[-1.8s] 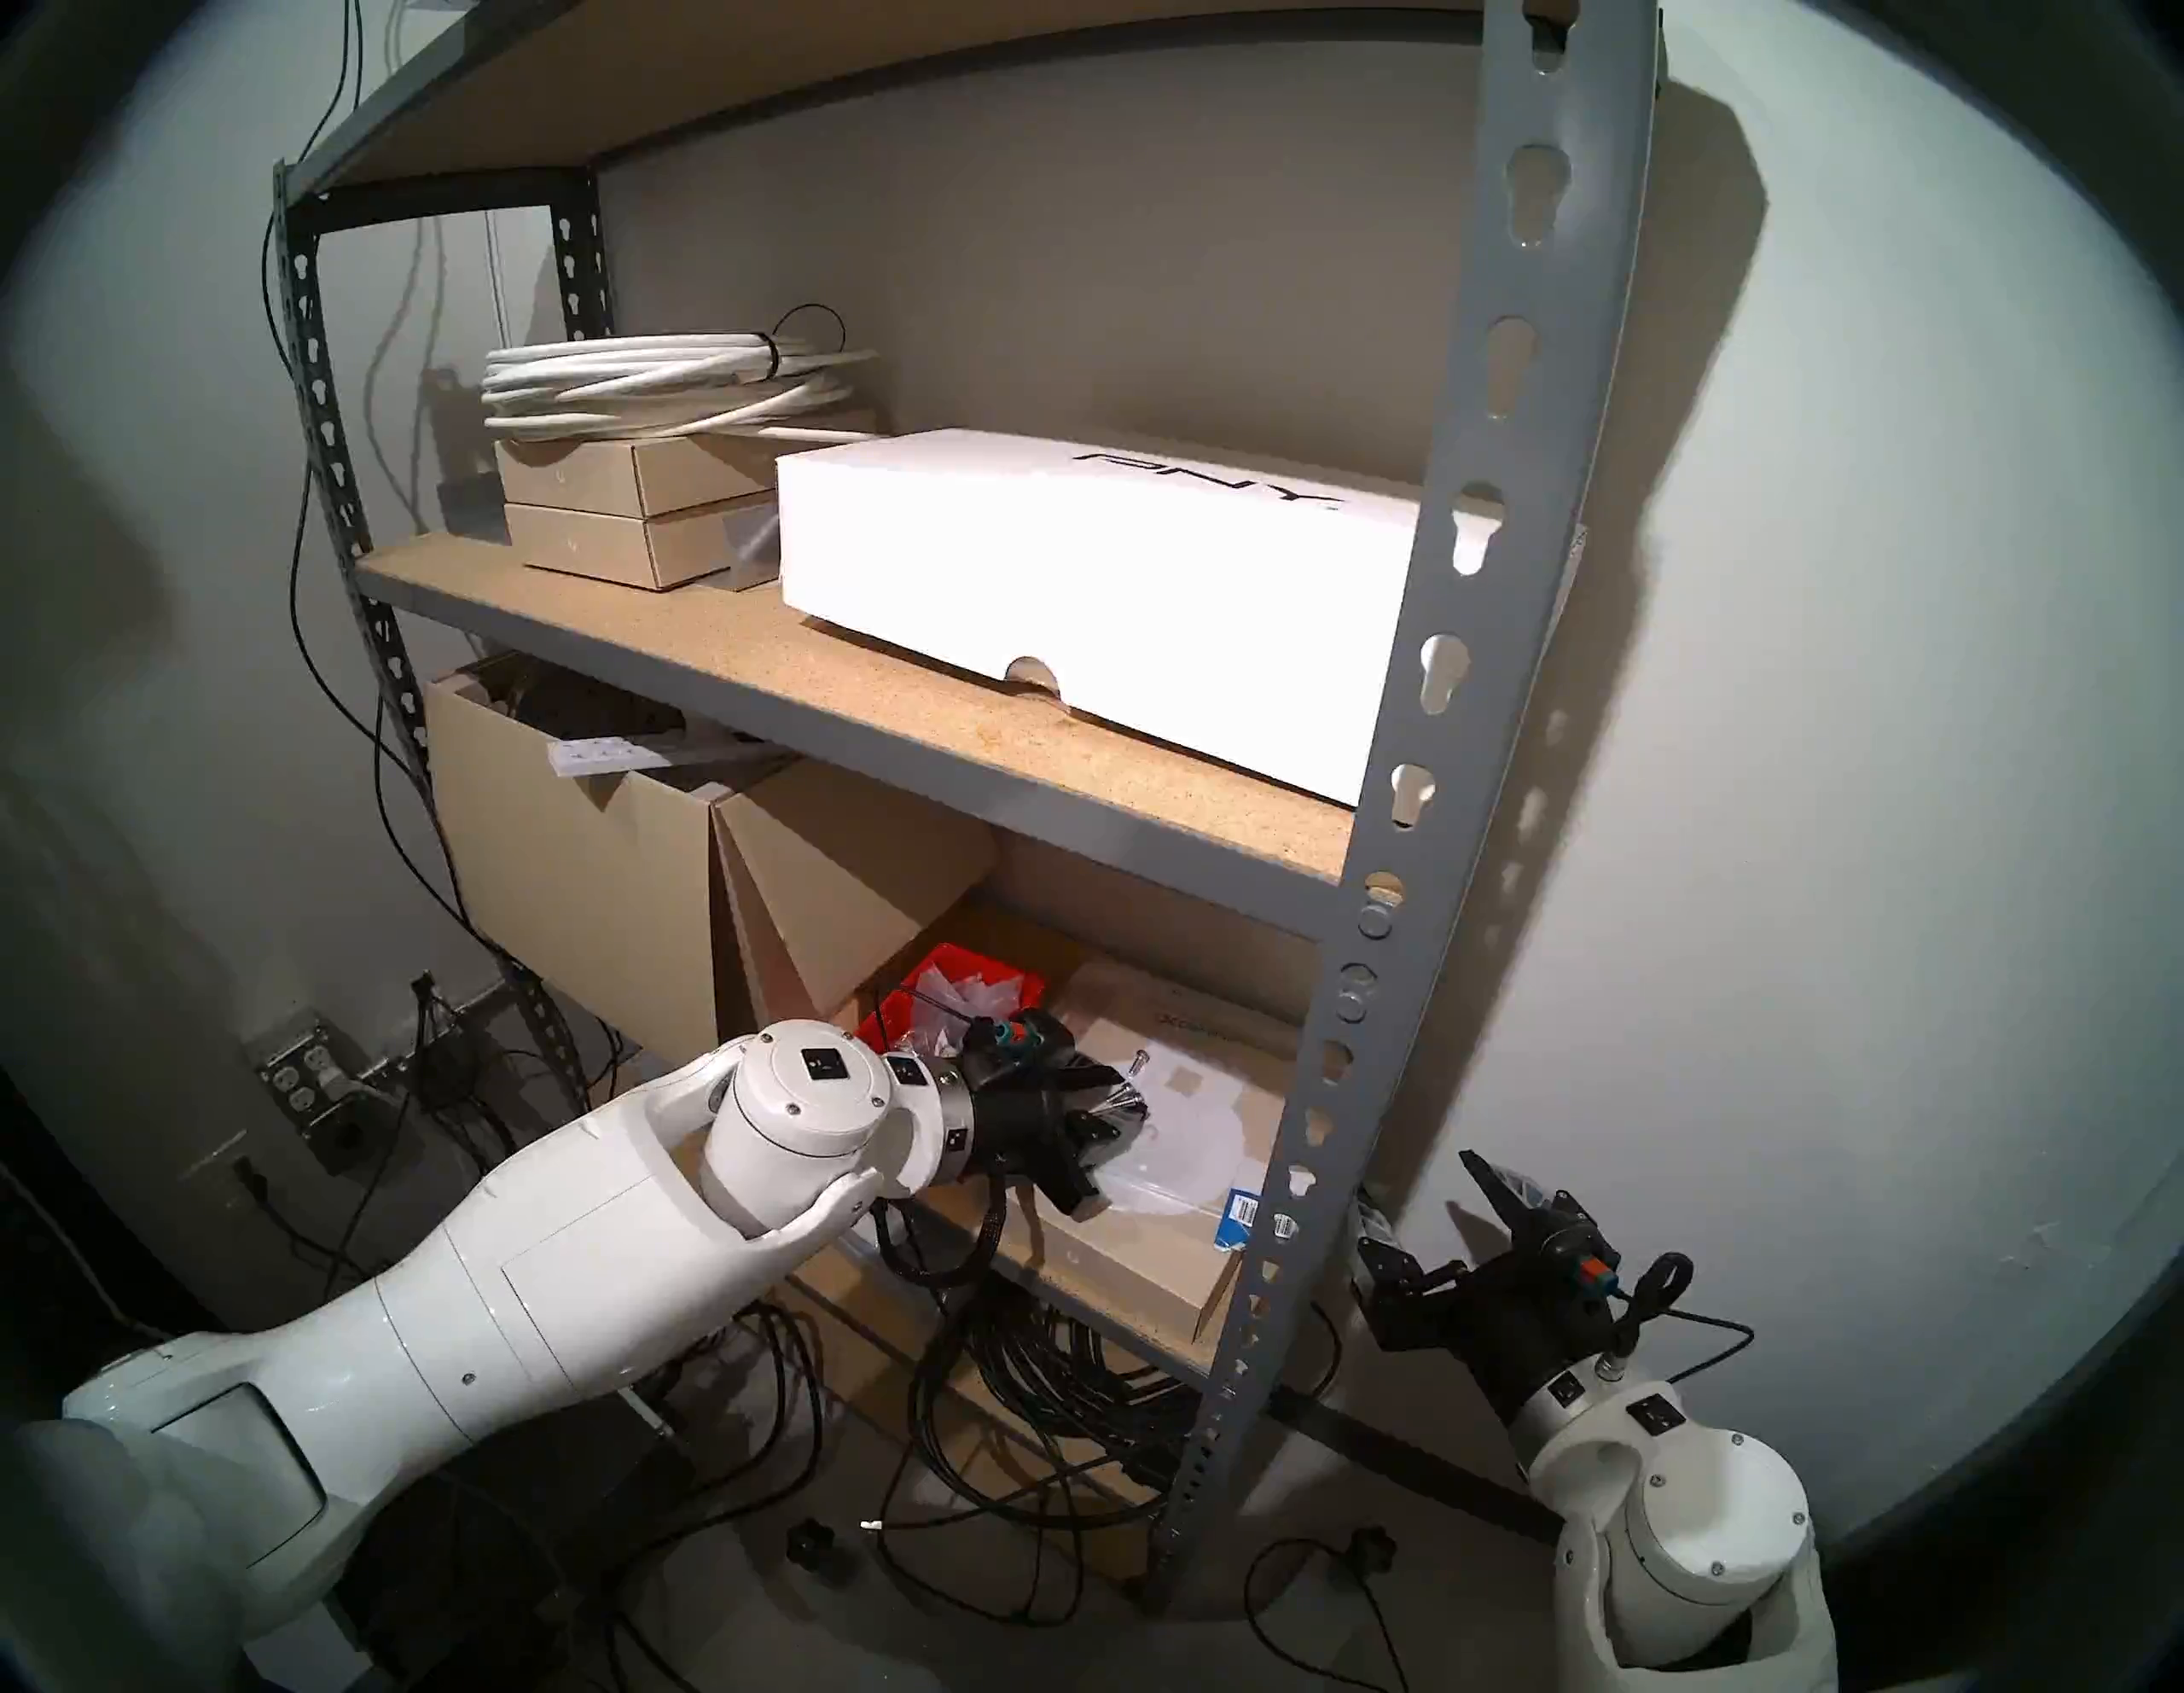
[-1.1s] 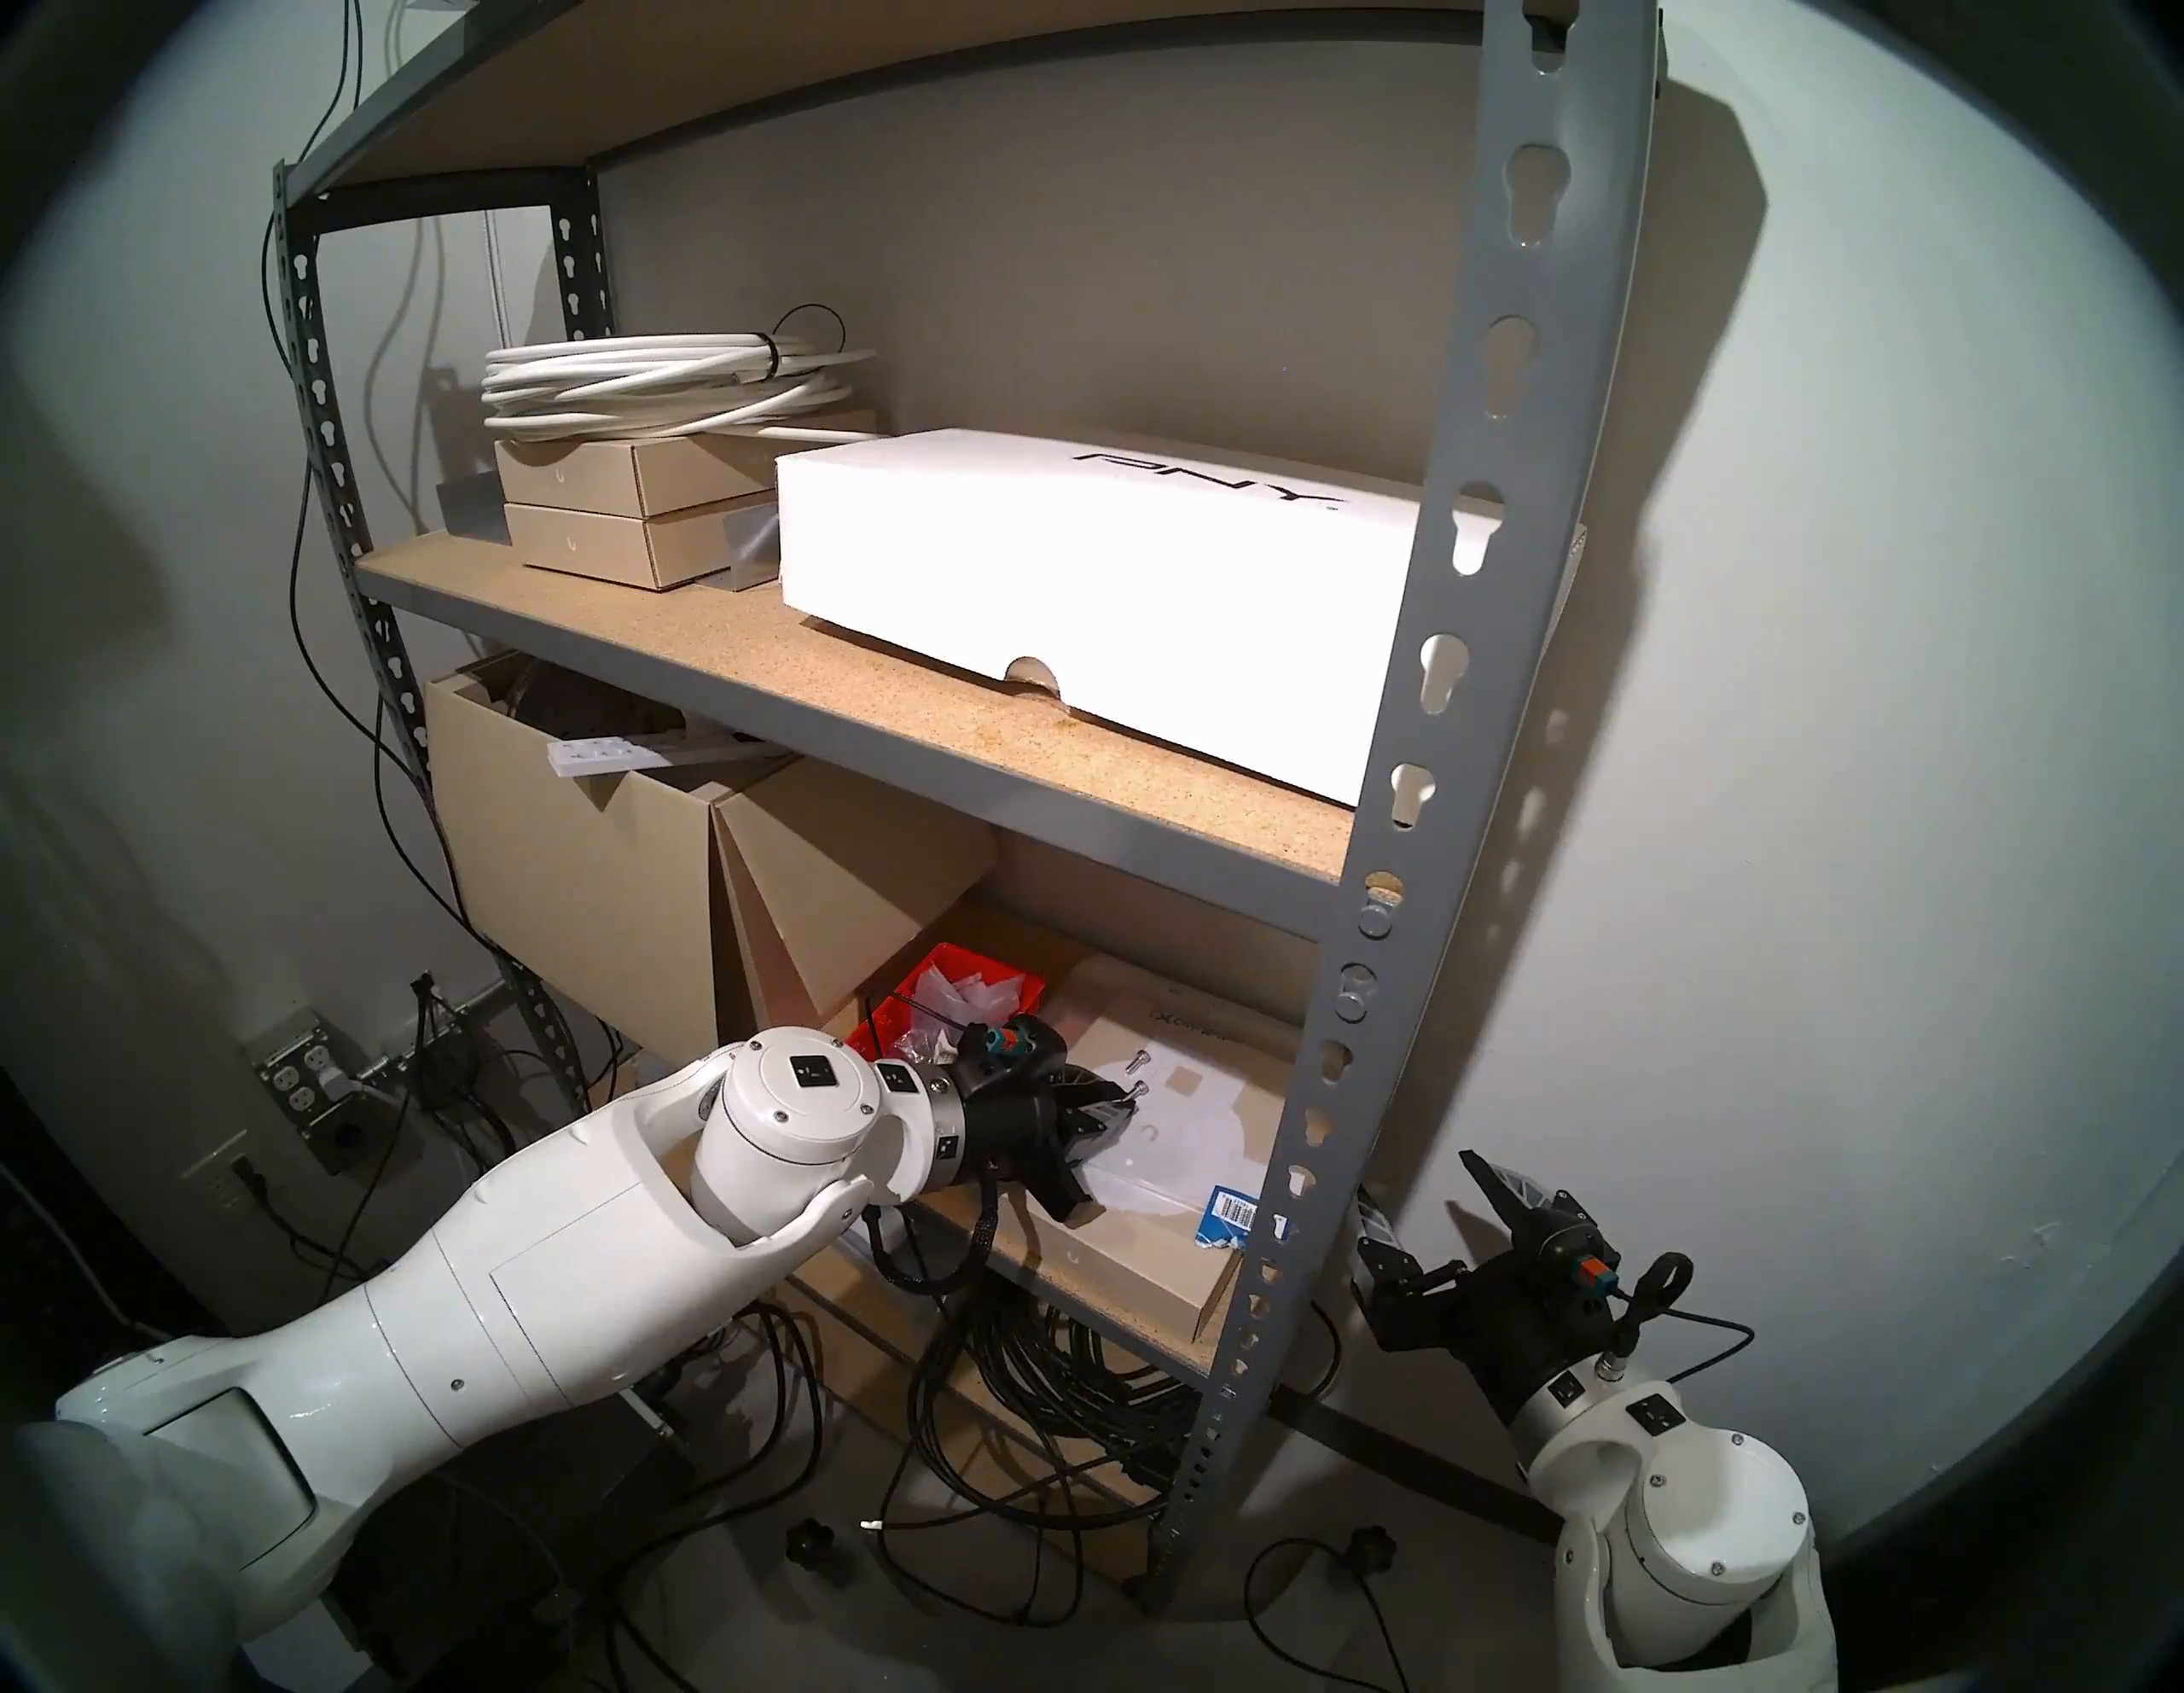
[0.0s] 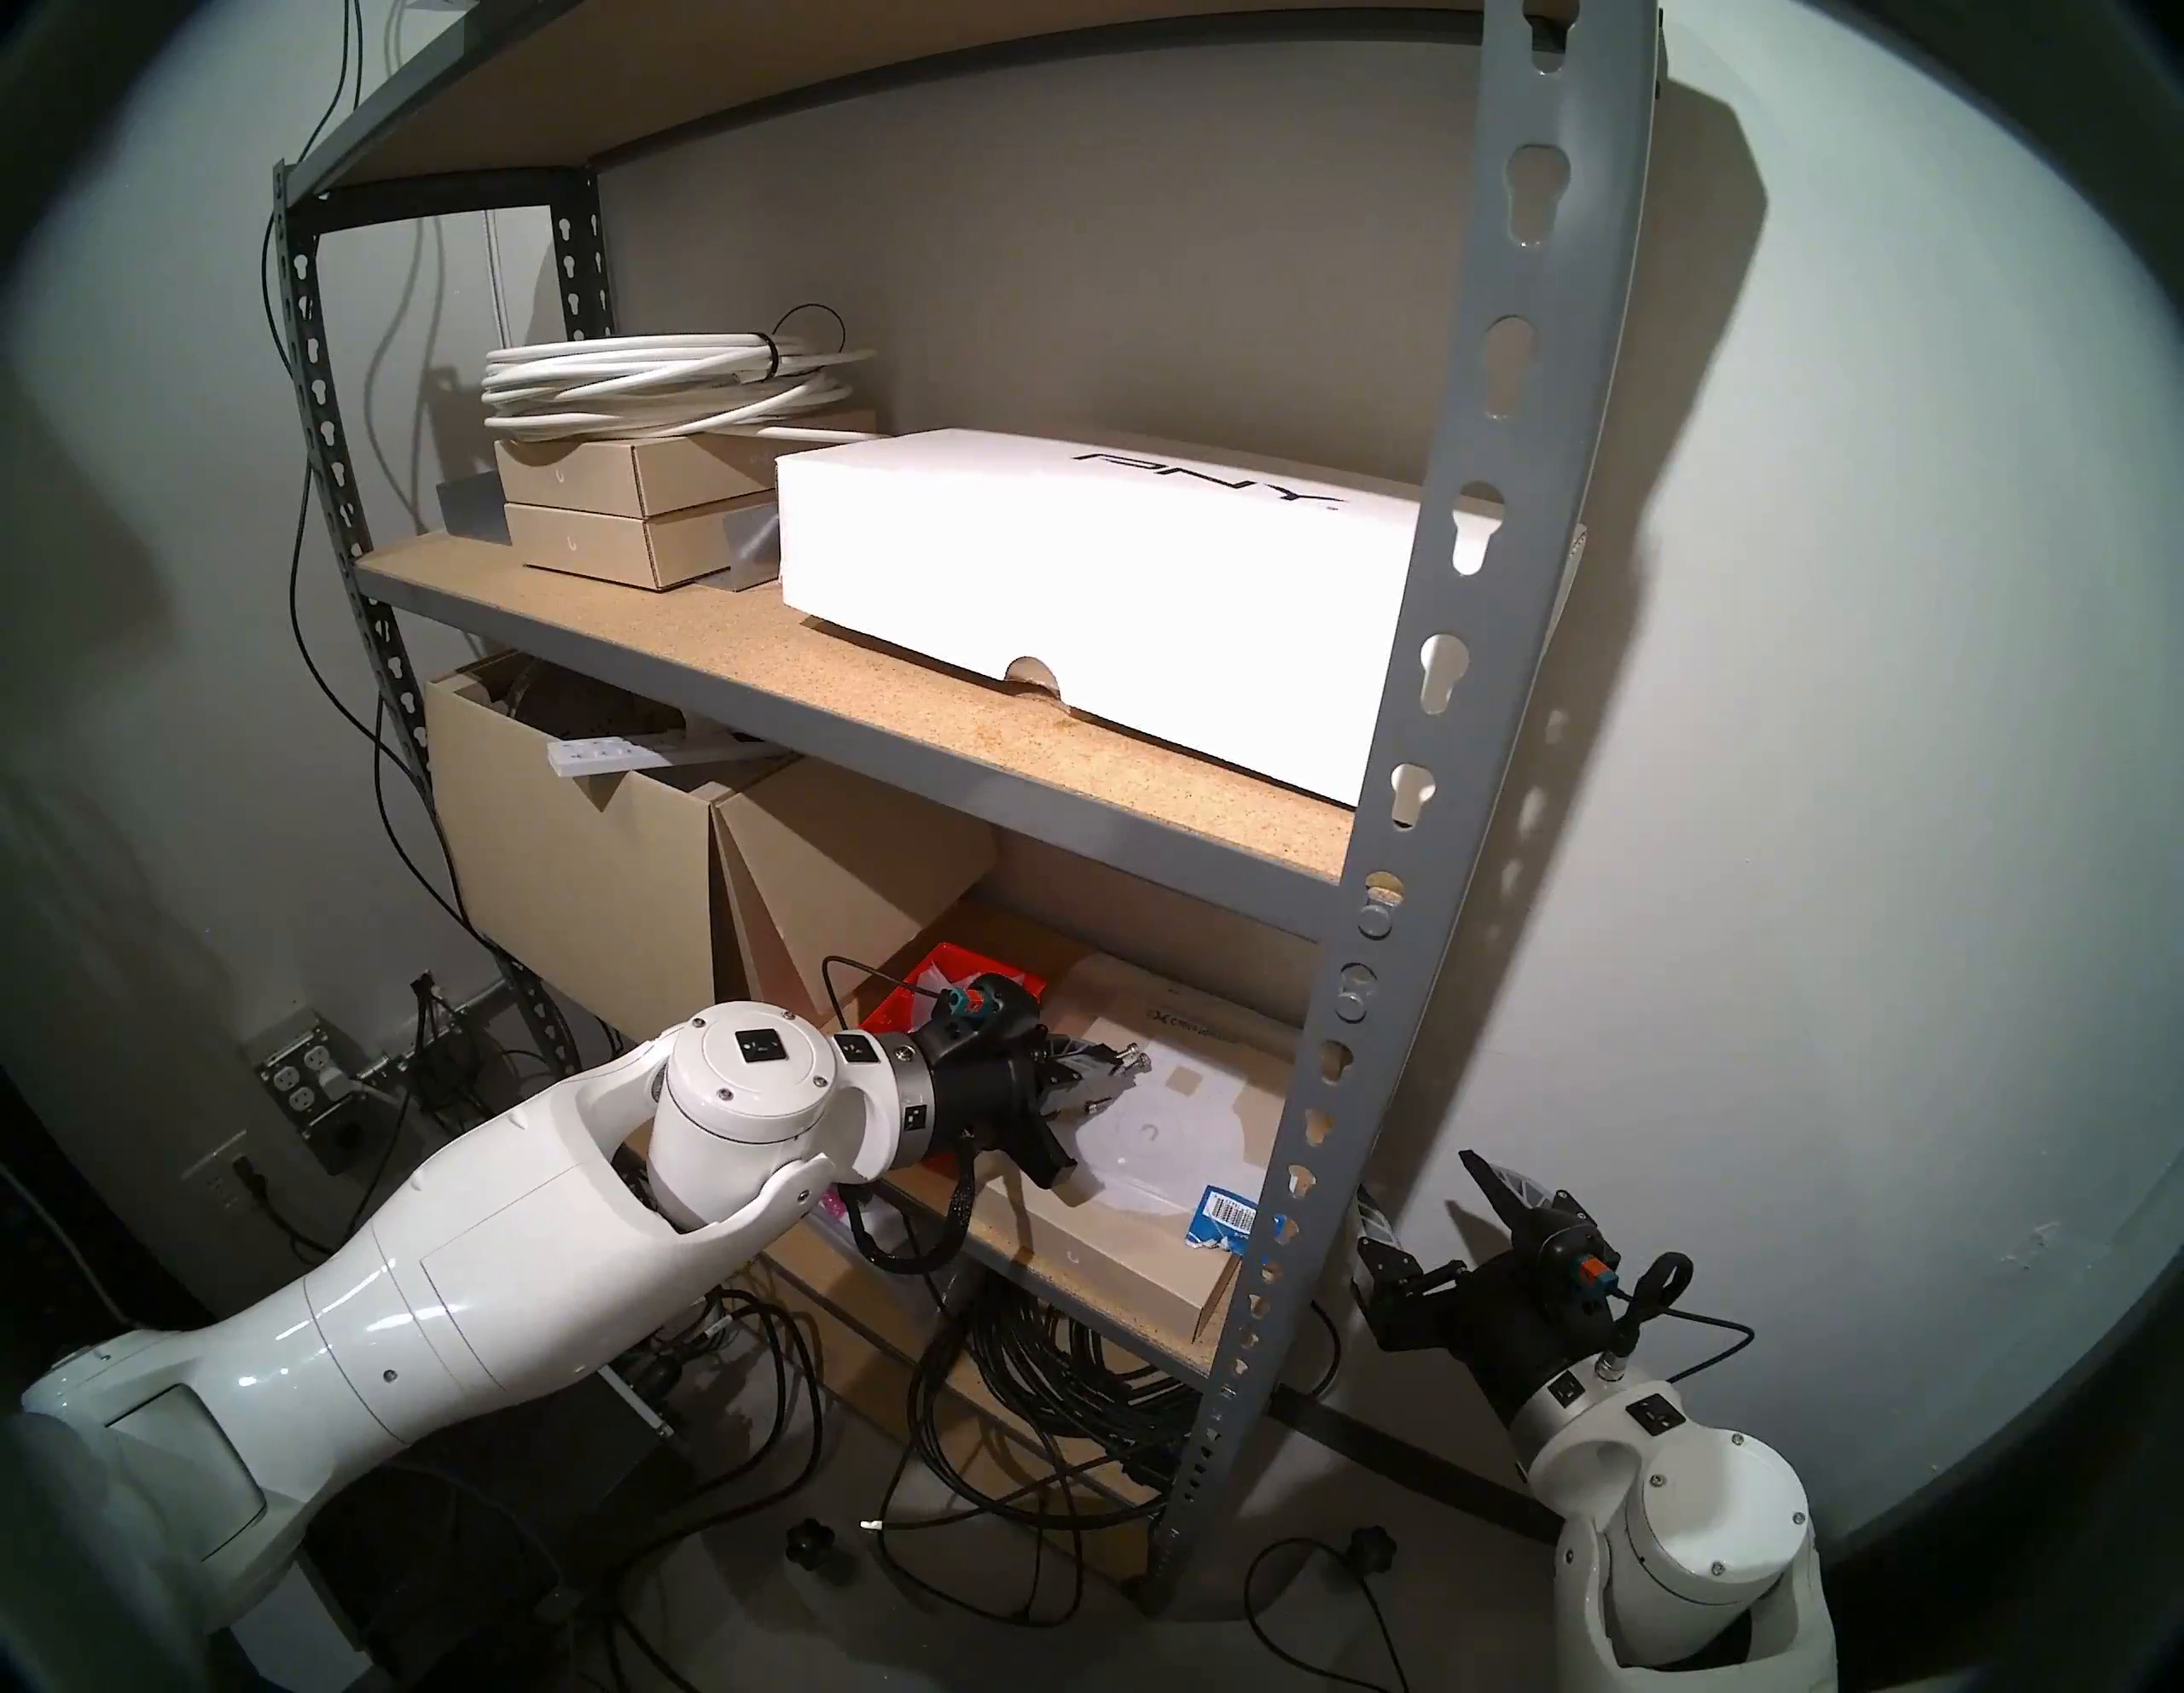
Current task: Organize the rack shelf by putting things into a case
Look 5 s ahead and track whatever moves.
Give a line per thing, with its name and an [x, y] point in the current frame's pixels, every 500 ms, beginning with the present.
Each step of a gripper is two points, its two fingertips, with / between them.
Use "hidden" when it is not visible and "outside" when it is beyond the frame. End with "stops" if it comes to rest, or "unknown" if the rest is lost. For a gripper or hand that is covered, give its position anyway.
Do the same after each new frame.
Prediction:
small dark metal screw: [1130, 1058] [1071, 1038] [983, 1034] [897, 1068] [906, 1072] [915, 1076] [921, 1081] [921, 1095] [921, 1102] hidden hidden
robot's left gripper: [1111, 1055]/[1113, 1058] [1060, 1040]/[1062, 1043] [968, 1031]/[971, 1033] [894, 1062]/[896, 1065] [892, 1090]/[894, 1093] [904, 1074]/[906, 1076] [920, 1055]/[932, 1068] [905, 1032]/[928, 1058] [922, 999]/[954, 1038] [981, 1042]/[1016, 1091] [1032, 1058]/[1068, 1108]

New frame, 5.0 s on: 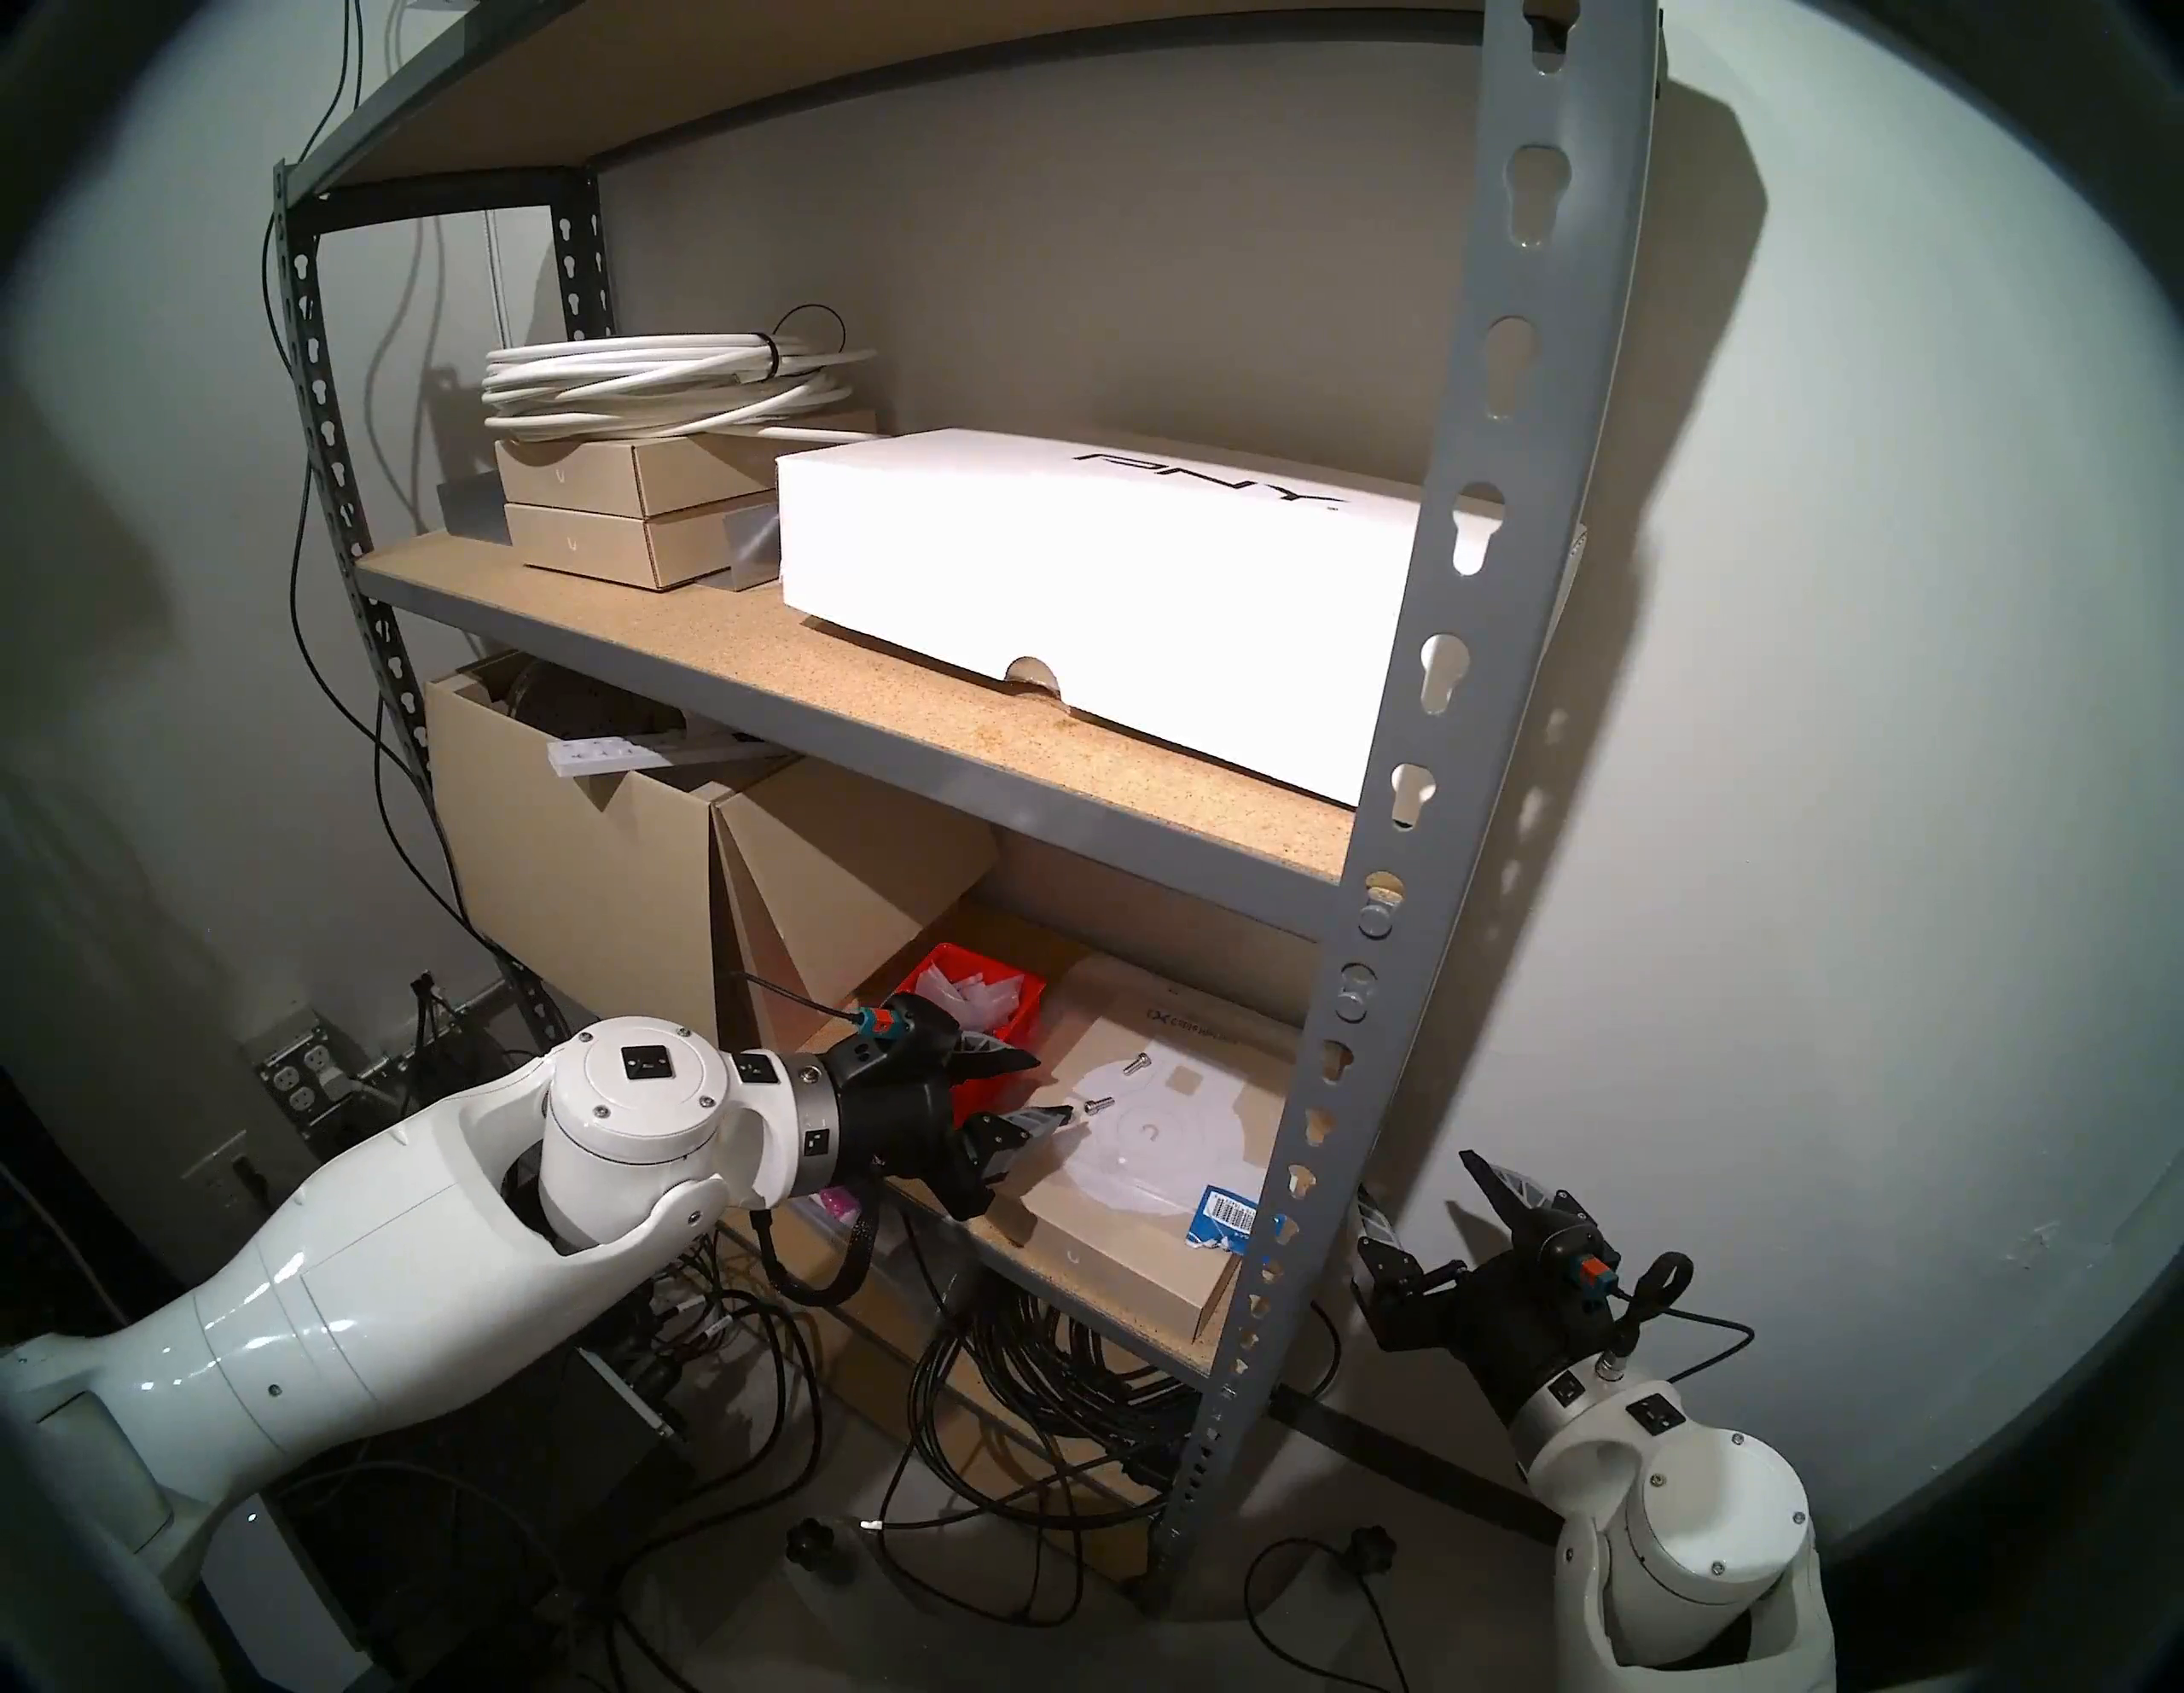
small dark metal screw: [1095, 1106] [1095, 1106] [1095, 1106] [1095, 1106] [1095, 1106] [1095, 1106] [1102, 1102] [1089, 1082] [1037, 1021] [969, 1055] [914, 1084]
robot's left gripper: [1032, 1058]/[1068, 1108] [1062, 1054]/[1097, 1104] [1074, 1058]/[1104, 1102] [1067, 1070]/[1096, 1114] [1075, 1081]/[1100, 1119] [1079, 1086]/[1103, 1123] [1088, 1089]/[1105, 1116] [1070, 1070]/[1087, 1095] [1024, 1013]/[1039, 1033] [922, 1028]/[938, 1047] [898, 1076]/[913, 1094]

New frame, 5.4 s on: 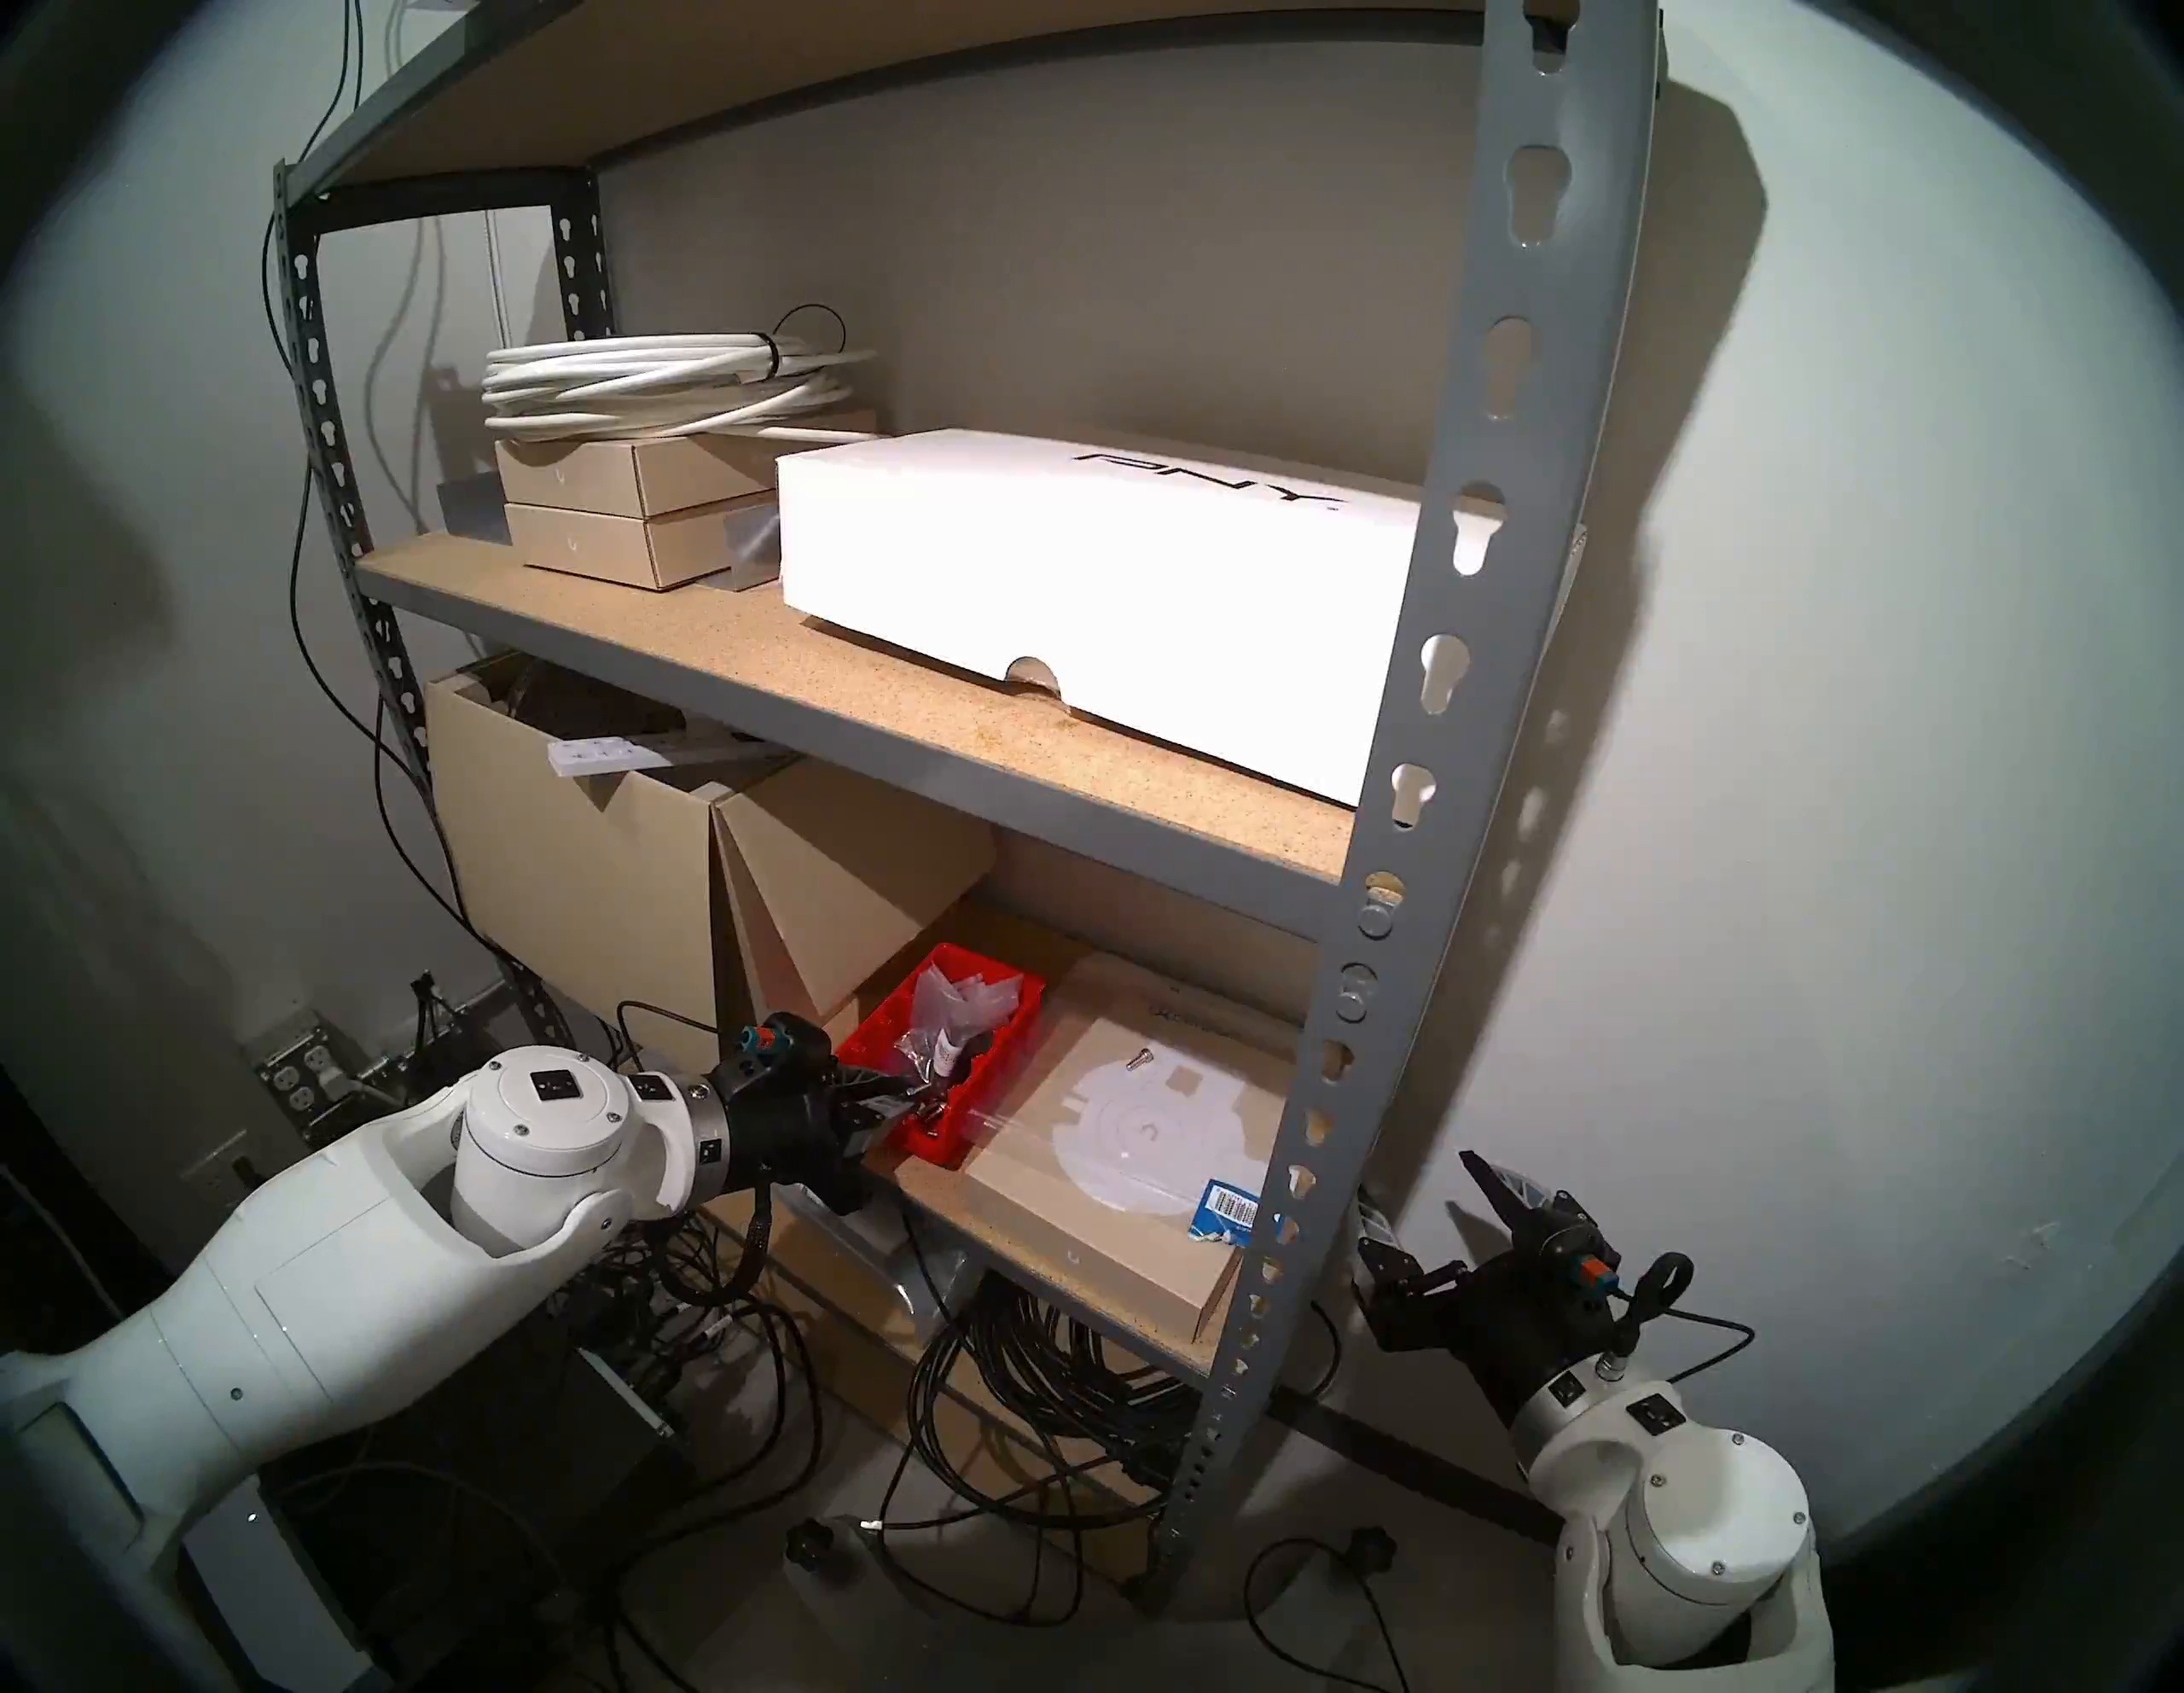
robot's left gripper: [903, 1082]/[918, 1099] [900, 1030]/[942, 1078] [894, 980]/[935, 1028] [967, 1006]/[1006, 1056] [1034, 1012]/[1073, 1060] [1097, 1021]/[1134, 1068] [1119, 1013]/[1156, 1060] [1135, 1024]/[1162, 1060] [1119, 1031]/[1150, 1071] stops

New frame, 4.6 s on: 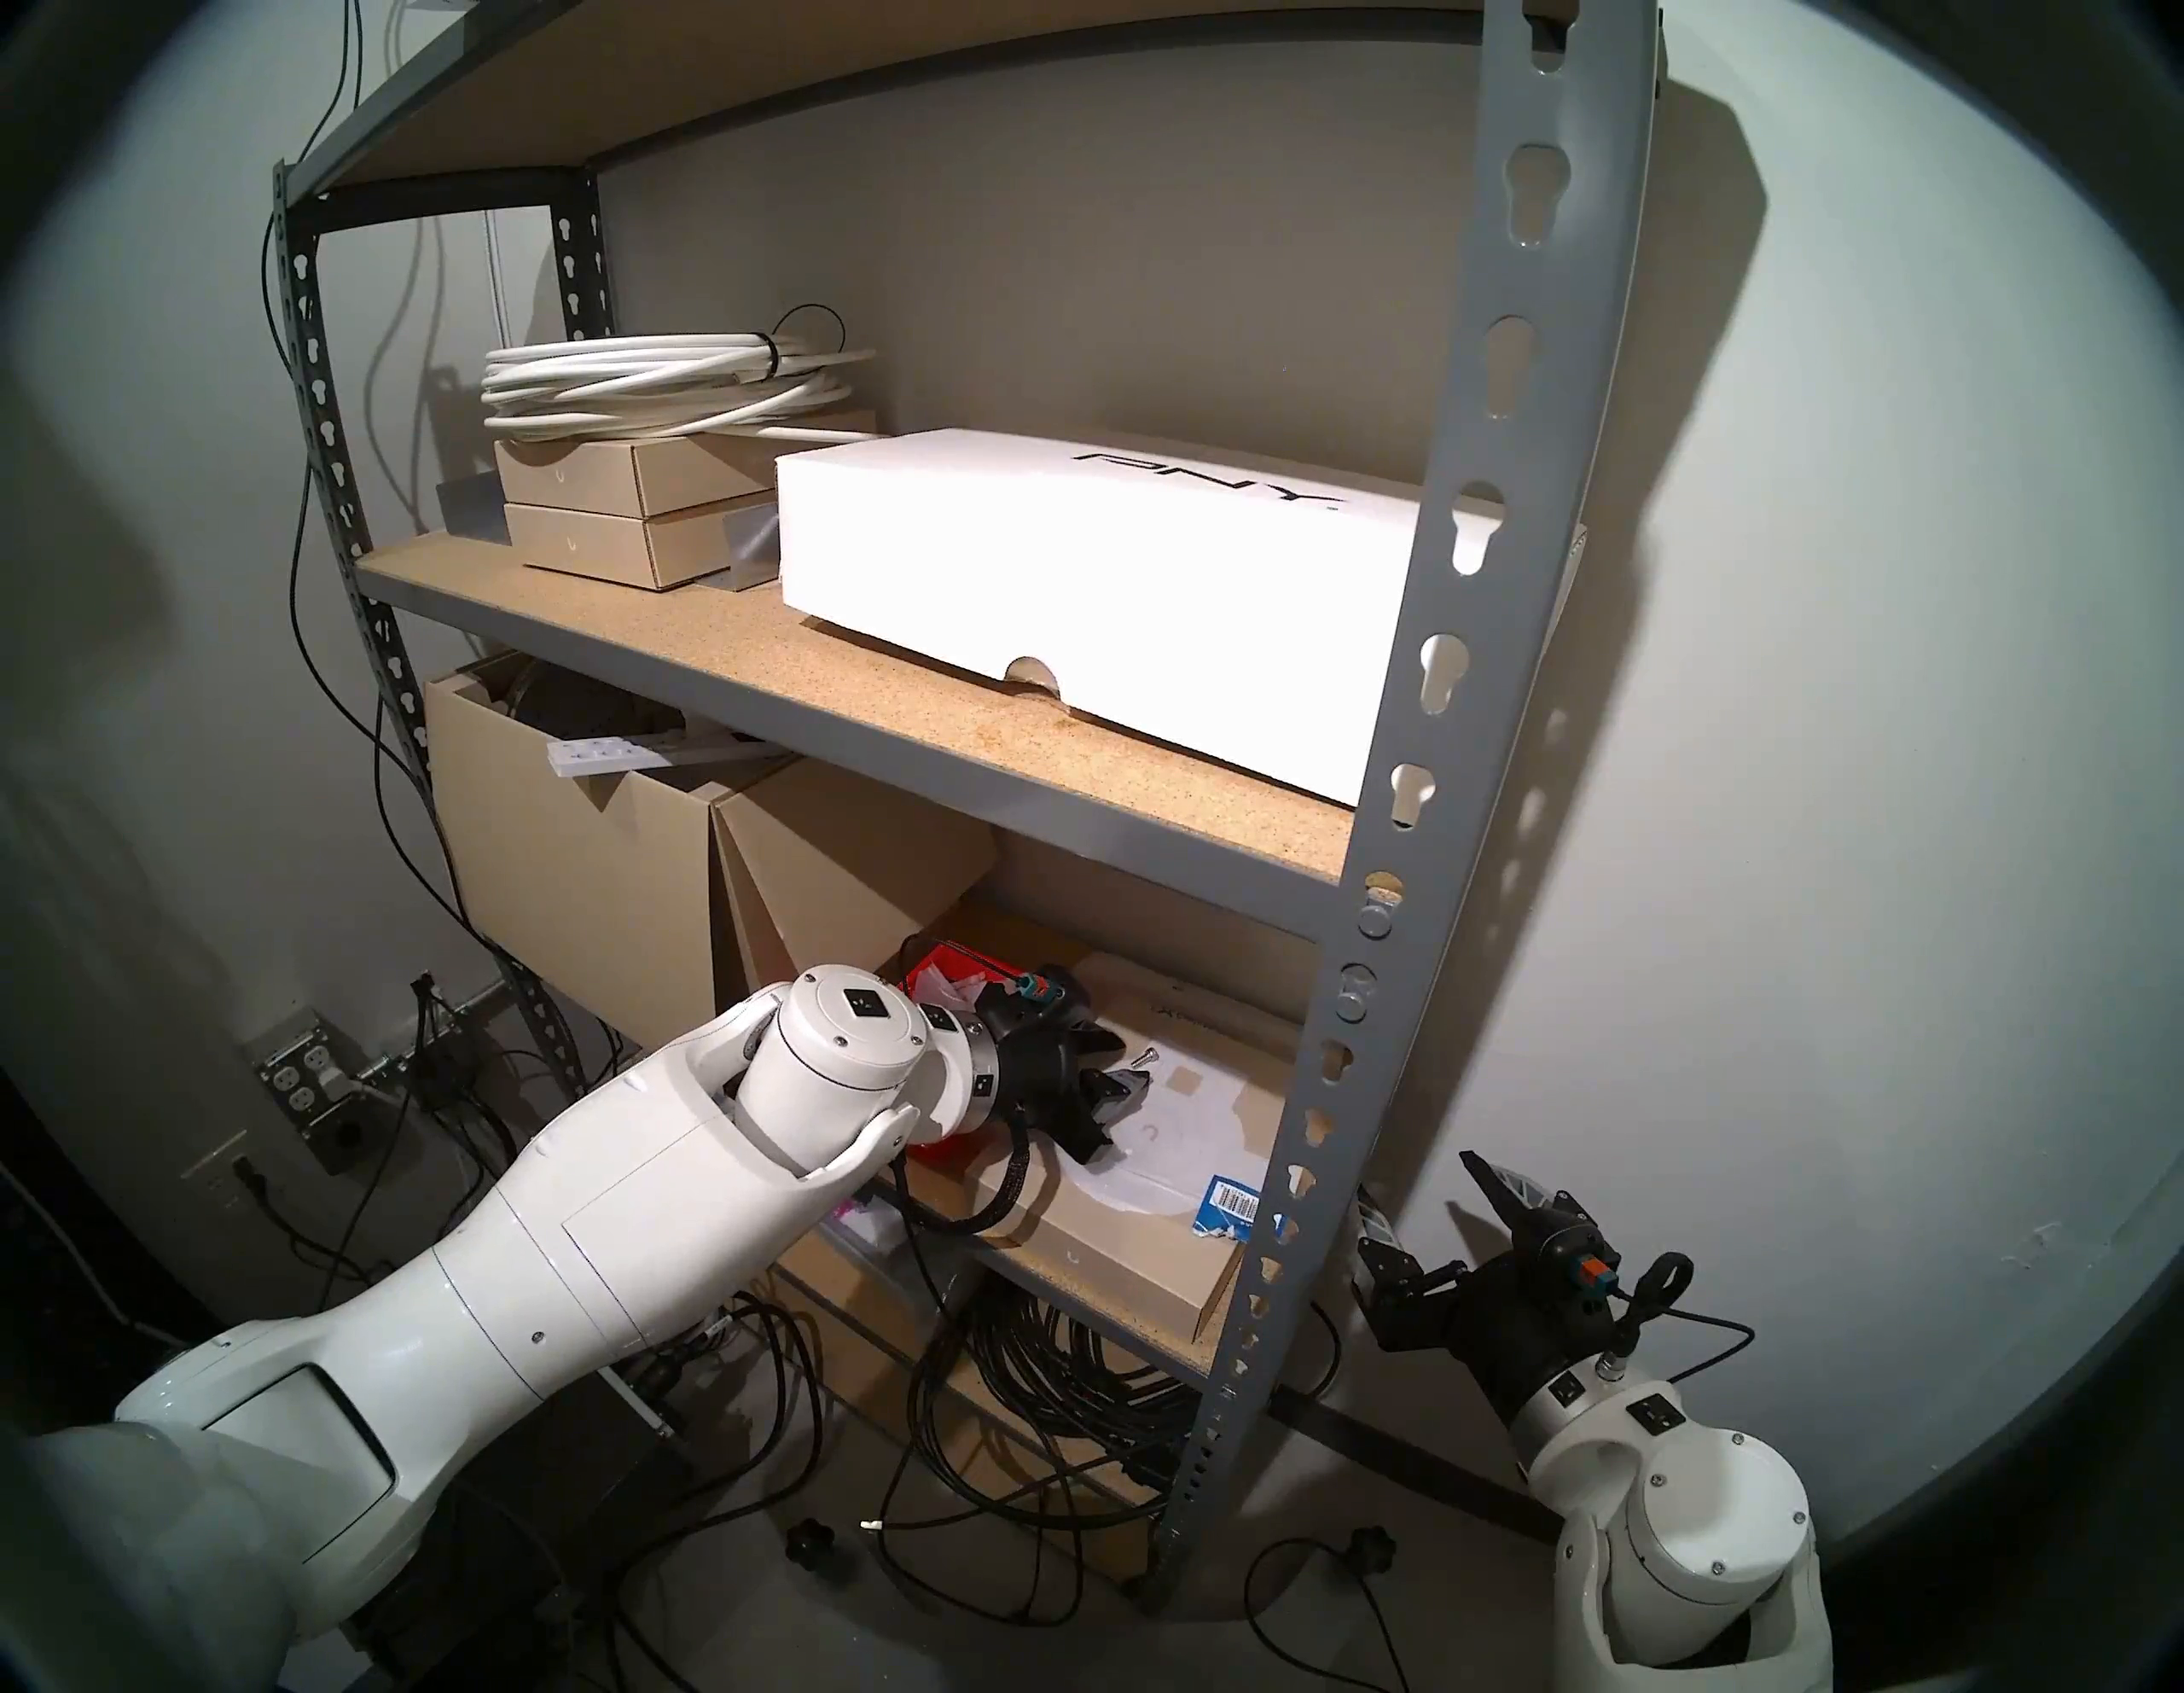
small dark metal screw: [1143, 1051] [1143, 1051] [1148, 1054] [1150, 1055] [1150, 1055] [1150, 1055] [1153, 1055] [1142, 1035] [1104, 1011] [1016, 1004] [935, 1038]
robot's left gripper: [1117, 1038]/[1148, 1077] [1115, 1046]/[1134, 1070] [1108, 1036]/[1141, 1078] [1118, 1020]/[1147, 1056] [1133, 1027]/[1161, 1062] [1139, 1038]/[1163, 1070] [1145, 1045]/[1159, 1064] [1148, 1037]/[1152, 1042] [1103, 1001]/[1107, 1006] [1000, 992]/[1004, 997] [928, 1030]/[932, 1034]

